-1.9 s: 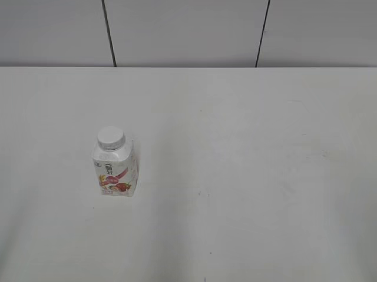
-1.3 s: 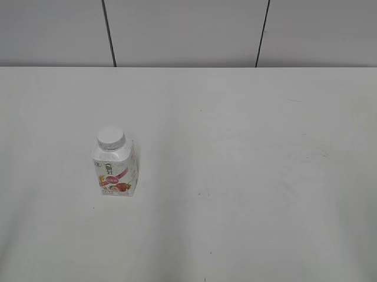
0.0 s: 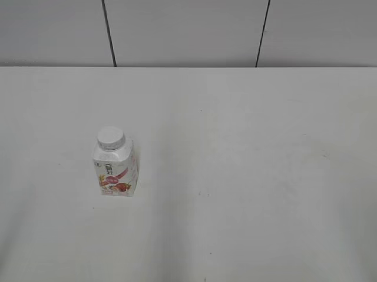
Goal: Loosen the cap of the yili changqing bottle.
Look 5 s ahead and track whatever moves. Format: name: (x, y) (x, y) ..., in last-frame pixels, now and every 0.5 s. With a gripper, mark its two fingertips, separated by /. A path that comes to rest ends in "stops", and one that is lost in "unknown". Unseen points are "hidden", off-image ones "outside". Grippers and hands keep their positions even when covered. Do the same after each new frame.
robot's left gripper: outside outside outside outside outside outside outside/(3, 110) (39, 137)/(56, 142) (81, 191)/(93, 202) (82, 189)/(101, 214) (91, 190)/(107, 214)

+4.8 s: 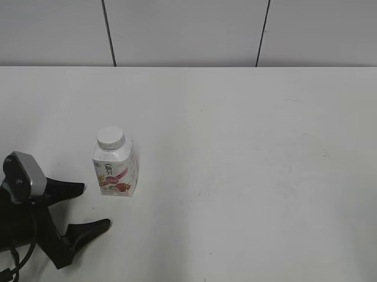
robot's left gripper: (91, 190)/(107, 216) (91, 172)/(107, 195) (107, 146)/(121, 168) (113, 159)/(125, 182) (114, 165)/(125, 186) (116, 167)/(124, 185) (117, 170)/(124, 187) stops
robot's right gripper: outside outside outside outside outside outside outside outside outside outside (366, 83)/outside

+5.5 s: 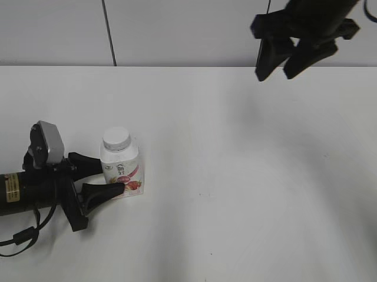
robot's right gripper: (262, 77)/(286, 75) (168, 95)/(193, 89) (111, 119)/(138, 110) (103, 130)/(129, 120) (98, 133)/(132, 118) (105, 144)/(138, 129) (104, 158)/(137, 143) (103, 155)/(135, 141) (99, 149)/(131, 135) (106, 155)/(133, 143) (108, 154)/(134, 142)

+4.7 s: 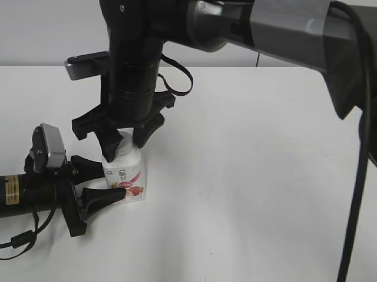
robot's right gripper: (108, 158)/(135, 145) (108, 154)/(134, 143) (110, 153)/(133, 143) (118, 158)/(125, 139) (125, 156)/(127, 136) (122, 151)/(129, 122) (97, 131)/(135, 122) (103, 149)/(139, 139) (109, 149)/(133, 141) (111, 158)/(118, 139) (116, 158)/(114, 138)

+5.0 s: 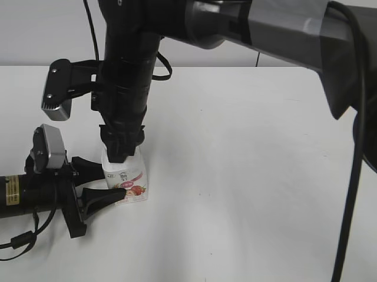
white bottle cap: (118, 143) (119, 143) (119, 143) (119, 143) (119, 143) (119, 143) (121, 143) (120, 144) (119, 139) (119, 118) (120, 97)
robot's right gripper: (116, 158)/(114, 138) (108, 156)/(111, 127) (84, 127)/(117, 113) (92, 129)/(129, 120) (98, 136)/(132, 127) (104, 143)/(136, 134) (105, 148)/(137, 139) (107, 149)/(130, 140) (115, 155)/(116, 135) (120, 146)/(115, 126) (109, 105)/(114, 84)

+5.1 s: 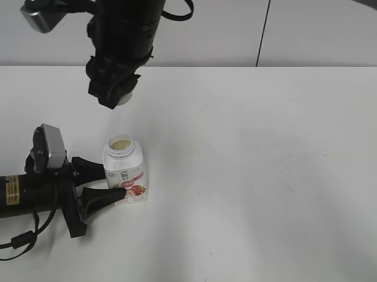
white bottle cap: (120, 93) (182, 72) (245, 50) (299, 120) (312, 159) (300, 167) (296, 168) stops
robot's left gripper: (120, 176)/(125, 193) (120, 176)/(125, 193) (120, 176)/(125, 192) (120, 176)/(125, 192) (120, 176)/(125, 192) (120, 176)/(125, 192) (120, 176)/(125, 192) (117, 169)/(126, 193) (100, 172)/(108, 195) (67, 129)/(81, 150) outside/(3, 109)
robot's right gripper: (110, 102)/(119, 82) (141, 60)/(163, 53) (233, 53)/(254, 48) (314, 122)/(336, 119) (298, 165)/(319, 164) (289, 163)/(309, 162) (284, 163)/(313, 161) (284, 165)/(314, 163) (285, 164)/(315, 162) (286, 156)/(317, 155) (287, 154)/(317, 152)

